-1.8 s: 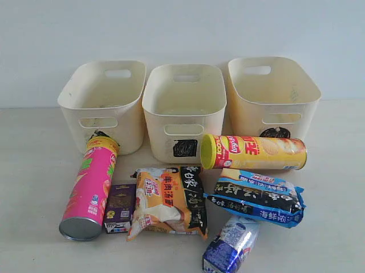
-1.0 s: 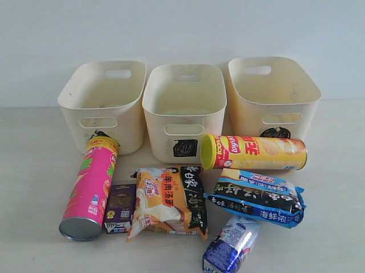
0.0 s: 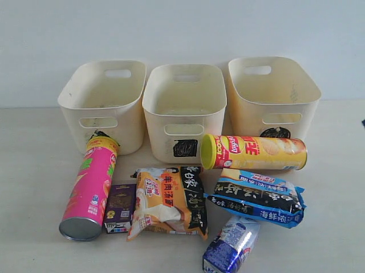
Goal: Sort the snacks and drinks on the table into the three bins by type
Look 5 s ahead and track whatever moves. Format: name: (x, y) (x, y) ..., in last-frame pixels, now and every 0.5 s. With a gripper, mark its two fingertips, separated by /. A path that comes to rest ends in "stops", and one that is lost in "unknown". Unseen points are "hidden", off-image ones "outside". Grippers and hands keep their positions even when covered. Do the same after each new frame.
blue noodle packet: (257, 197) (257, 197) (257, 197) (257, 197) (257, 197) (261, 194) (270, 185) (282, 165) (288, 95) (281, 28) (272, 46)
yellow chip can: (253, 152) (253, 152) (253, 152) (253, 152) (253, 152) (256, 155) (260, 165) (267, 180) (274, 190) (271, 184) (268, 178)
robot's right gripper: outside (330, 156)/(330, 154) (291, 230)/(293, 169) (281, 244)/(285, 184) (268, 236)/(272, 180) (272, 209)/(273, 190) (290, 207)/(289, 189) (302, 188)/(300, 169) (318, 137)/(319, 119) (295, 38)/(309, 28) (265, 58)/(277, 55)

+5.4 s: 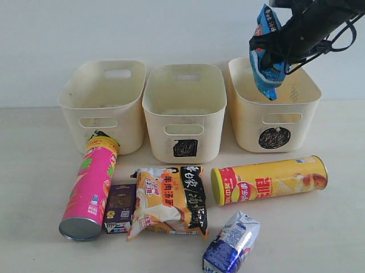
blue noodle packet: (267, 53) (249, 98) stops
yellow chip can: (269, 180) (273, 187) (275, 191) (273, 188) (272, 185) (270, 183) (272, 185) (273, 188) (277, 188) stops
pink chip can: (91, 188) (91, 188) (91, 188) (91, 188) (91, 188) (91, 188) (91, 188) (91, 188) (91, 188) (89, 188) (83, 189)
robot's right gripper: (262, 66)/(274, 67) (248, 70)/(281, 72) (263, 56)/(287, 55) (278, 63)/(278, 63) (246, 71)/(246, 71) (250, 118)/(250, 118) (197, 175)/(199, 173) (169, 185)/(210, 169) (168, 183)/(210, 174) (168, 190)/(208, 182) (161, 196)/(198, 189)

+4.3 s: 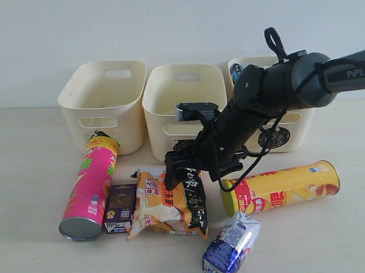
orange noodle packet: (169, 201) (167, 202) (164, 203) (159, 197) (161, 195) (171, 173) (187, 136) (231, 96) (275, 56) (278, 42) (280, 68)
purple drink carton: (120, 208) (117, 209) (113, 210) (109, 212) stops
pink chip can: (91, 188) (85, 189) (80, 189) (66, 189) stops
robot's right gripper: (167, 187)/(208, 179) (166, 197)/(205, 189) (167, 195)/(190, 191) (169, 175)/(180, 173) (169, 169)/(178, 166) (171, 154)/(180, 153) (217, 67)/(224, 71) (304, 16)/(312, 20) (306, 23)/(315, 24) (289, 26)/(299, 24) (284, 47)/(294, 43)

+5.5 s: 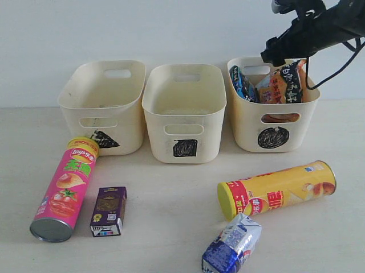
robot's right gripper: (265, 58)/(293, 46) (287, 51)/(287, 51) (337, 81)/(337, 81) (327, 100)/(327, 100) (266, 172)/(266, 172) (226, 214)/(226, 214) outside/(222, 238) outside/(206, 231) outside/(210, 244) (234, 272)/(214, 247) outside/(212, 251)

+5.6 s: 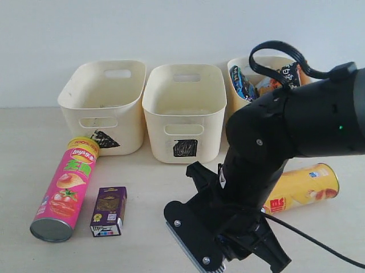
blue and white milk carton: hidden hidden hidden hidden (180, 67) (189, 77) (203, 104) (209, 117) stops
pink chip can: (66, 189) (66, 189) (66, 189) (66, 189) (66, 189) (66, 189) (67, 189) (74, 189) (79, 189) stops
robot's right gripper: (229, 258)/(207, 230) (229, 256)/(207, 228) (229, 256)/(207, 228) (203, 193)/(194, 160) (167, 71)/(187, 57) (172, 74)/(190, 62) (167, 75)/(192, 59) (178, 74)/(194, 63) (168, 107)/(168, 107) (129, 141)/(129, 141) (106, 192)/(137, 172)

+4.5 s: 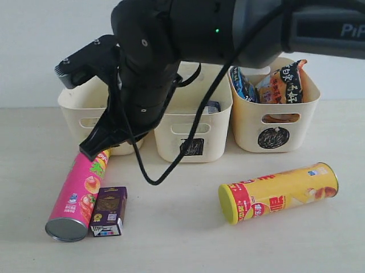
purple drink carton: (109, 212) (109, 212) (109, 212) (109, 212) (109, 211) (111, 211) (111, 210) (117, 204) stops
robot's right gripper: (130, 139)/(130, 139) (107, 189)/(135, 171) (94, 190)/(129, 173) (101, 211)/(134, 193) (127, 213)/(155, 190) (112, 203)/(145, 183) (115, 234)/(142, 208) (144, 217)/(172, 195) (104, 213)/(140, 190) (102, 215)/(136, 193) (108, 223)/(141, 200)

